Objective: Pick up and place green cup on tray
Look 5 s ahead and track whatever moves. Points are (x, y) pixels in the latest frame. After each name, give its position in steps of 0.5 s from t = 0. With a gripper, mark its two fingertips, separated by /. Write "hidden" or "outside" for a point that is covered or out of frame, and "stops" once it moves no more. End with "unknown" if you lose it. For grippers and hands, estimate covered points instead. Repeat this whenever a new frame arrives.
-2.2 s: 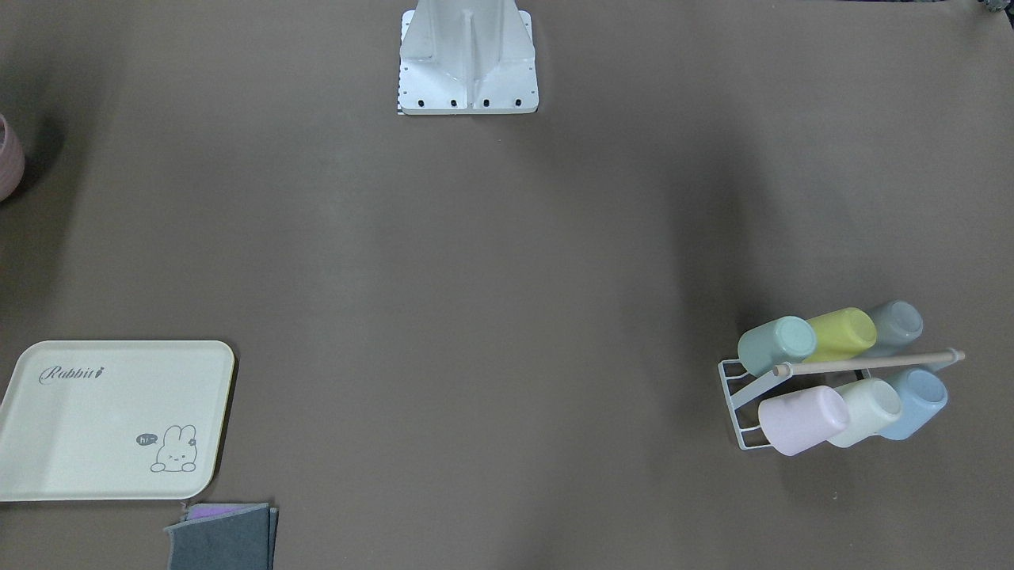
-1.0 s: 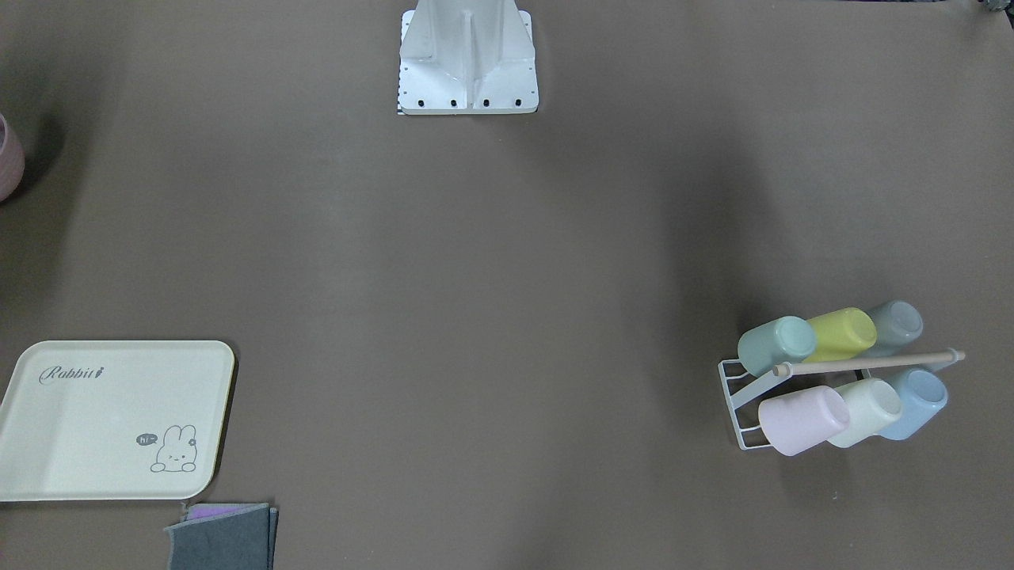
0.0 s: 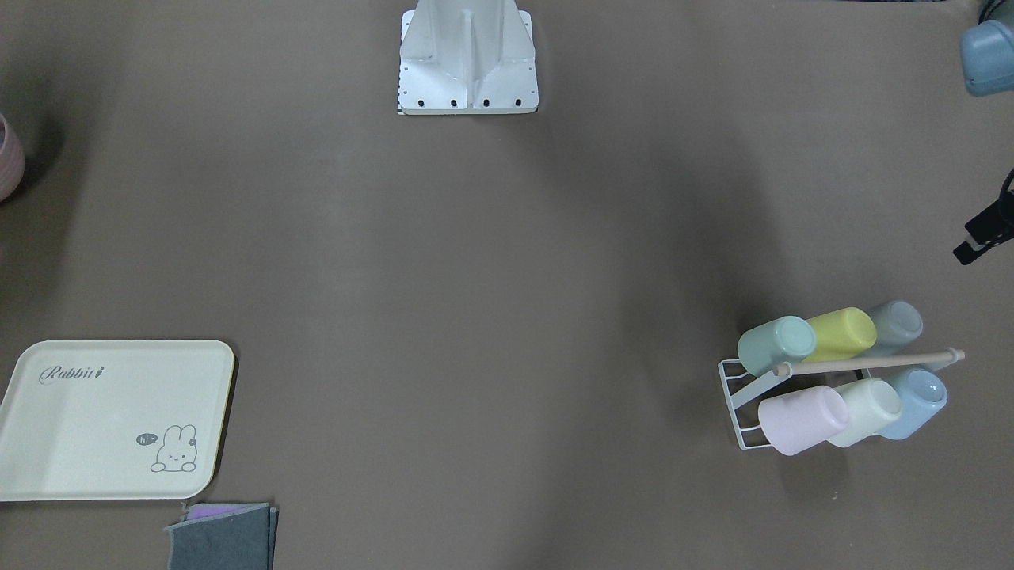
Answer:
robot's left gripper: outside/(963, 259) (915, 224)/(859, 230) (794, 194)/(738, 199) (712, 185)/(654, 187) (700, 163)/(638, 164) (723, 188)/(678, 182) (728, 216)/(718, 203) (712, 237)/(732, 212) (687, 253)/(718, 225) (684, 270)/(721, 242) (692, 295)/(735, 270)
robot's right gripper: outside outside outside outside outside (10, 370)/outside (13, 388)/outside (11, 391)/outside stops

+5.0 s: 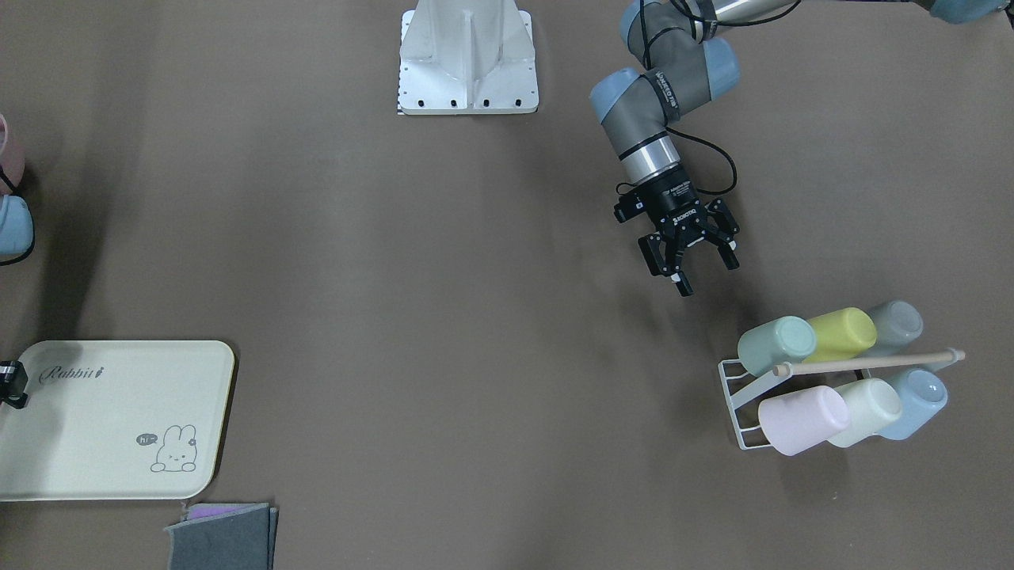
white rabbit tray: (114, 420) (115, 417) (117, 414) (120, 411) (124, 406) (167, 399) (215, 392) (333, 373) (428, 353) (444, 333) (461, 313)
robot's left gripper: (691, 294)/(733, 270) (711, 303)/(754, 277) (729, 322)/(773, 297) (731, 336)/(777, 313) (738, 339)/(785, 316) (756, 348)/(803, 323) (760, 363)/(806, 337) (743, 372)/(792, 346) (748, 375)/(797, 349) stops
robot's right gripper: (11, 398)/outside (5, 399)/outside outside outside outside (9, 382)/(5, 382) (75, 379)/(72, 380) (211, 374)/(208, 375) (333, 331)/(330, 331) (377, 303)/(374, 304) (382, 290)/(380, 290)

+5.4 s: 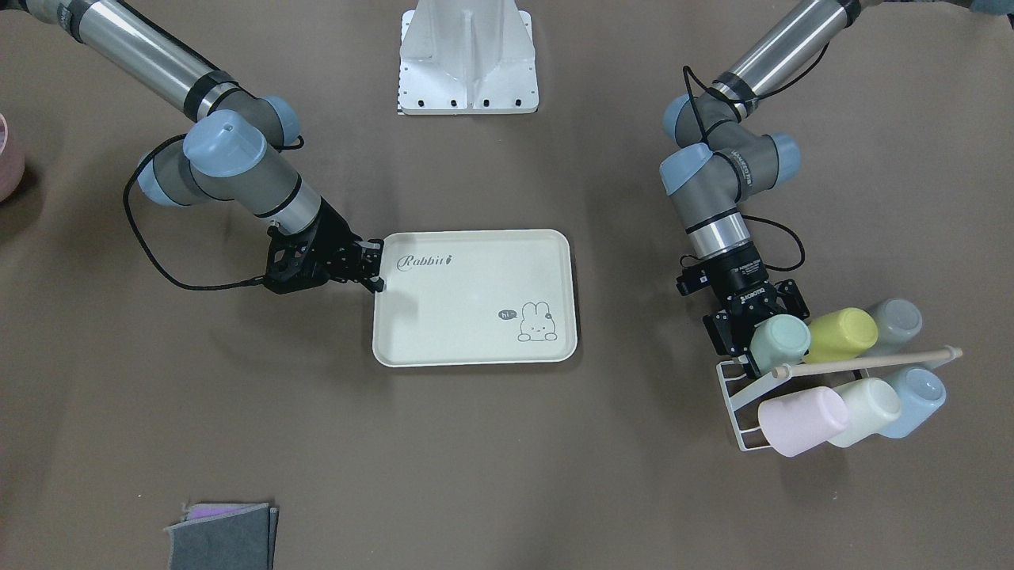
robot's left gripper: (758, 377)/(801, 356) (759, 375)/(802, 354) (757, 369)/(802, 348) (759, 365)/(806, 345) (754, 371)/(803, 348) (751, 373)/(799, 352) (749, 373)/(793, 354) (748, 371)/(793, 352) (748, 369)/(793, 350) (746, 364)/(792, 346) (748, 359)/(795, 342)
robot's right gripper: (378, 286)/(375, 287) (372, 278)/(369, 278) (376, 280)/(361, 283) (366, 286)/(318, 293) (294, 277)/(235, 286) (104, 272)/(27, 291) outside outside outside outside outside

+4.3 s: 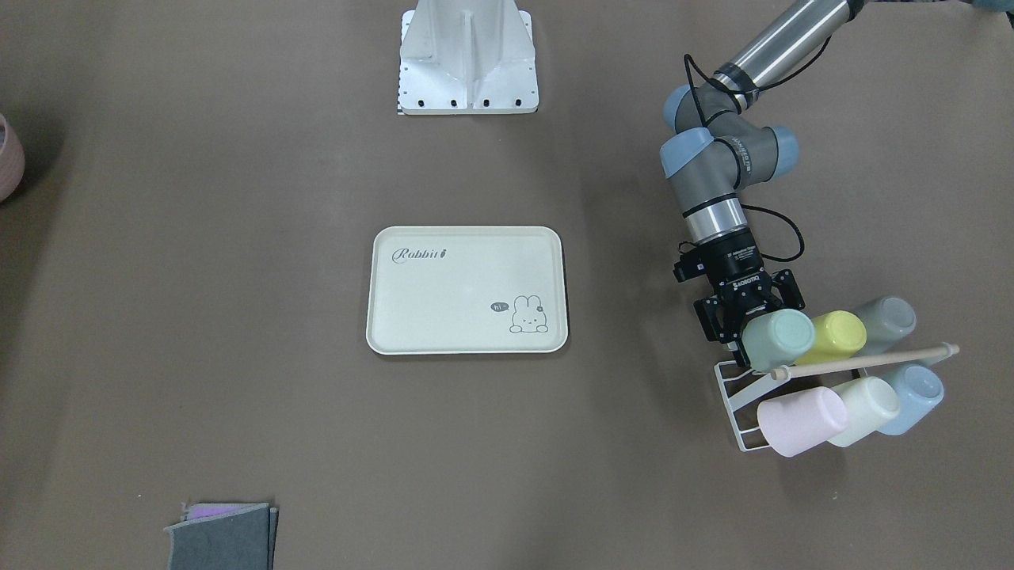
green cup: (776, 339) (778, 335) (780, 330) (780, 321) (780, 312) (776, 303) (743, 287) (700, 269) (658, 250) (607, 240) (556, 230)
robot's left gripper: (748, 366)/(793, 348) (747, 361)/(794, 344) (748, 356)/(796, 339) (750, 347)/(798, 331) (749, 341)/(799, 325) (745, 334)/(794, 320) (721, 317)/(765, 309) (698, 300)/(716, 302) (634, 262)/(618, 265) (562, 229)/(533, 224) (528, 223)/(493, 214)

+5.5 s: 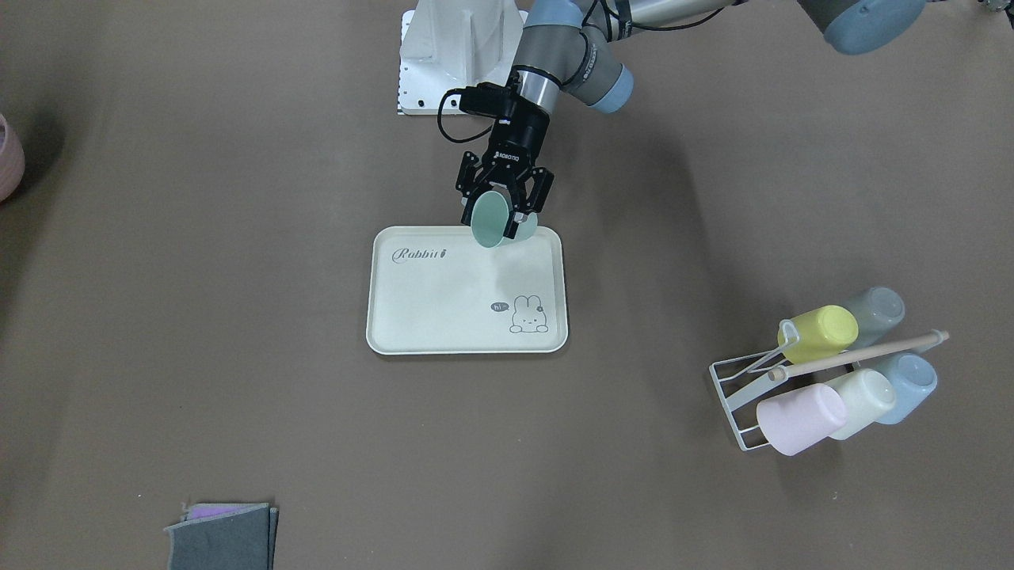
green cup: (502, 220) (494, 242) (484, 255) (474, 268) (464, 280) (463, 281) (464, 280) stops
robot's left gripper: (505, 238)/(468, 227) (505, 260)/(464, 246) (483, 288)/(440, 274) (478, 299)/(435, 285) (478, 300)/(434, 286) (479, 299)/(433, 284) (480, 299)/(434, 284) (480, 298)/(434, 282) (480, 297)/(433, 281) (484, 295)/(436, 276) (498, 290)/(449, 268)

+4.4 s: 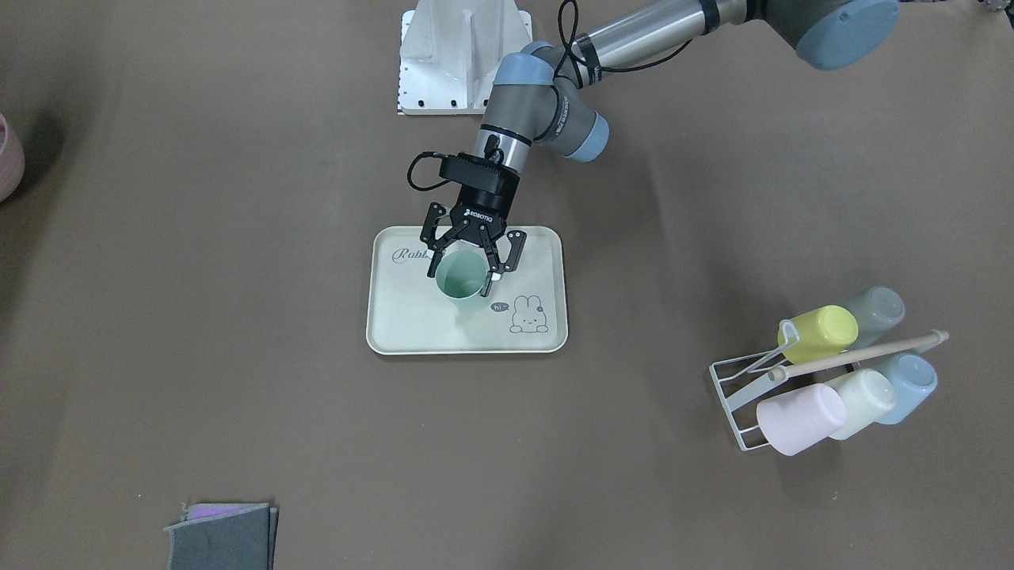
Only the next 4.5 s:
robot's left gripper: (481, 295)/(433, 277) (497, 291)/(448, 269) (500, 286)/(448, 262) (517, 275)/(462, 247) (615, 276)/(552, 246) (809, 331)/(735, 303) outside/(981, 313) outside outside outside

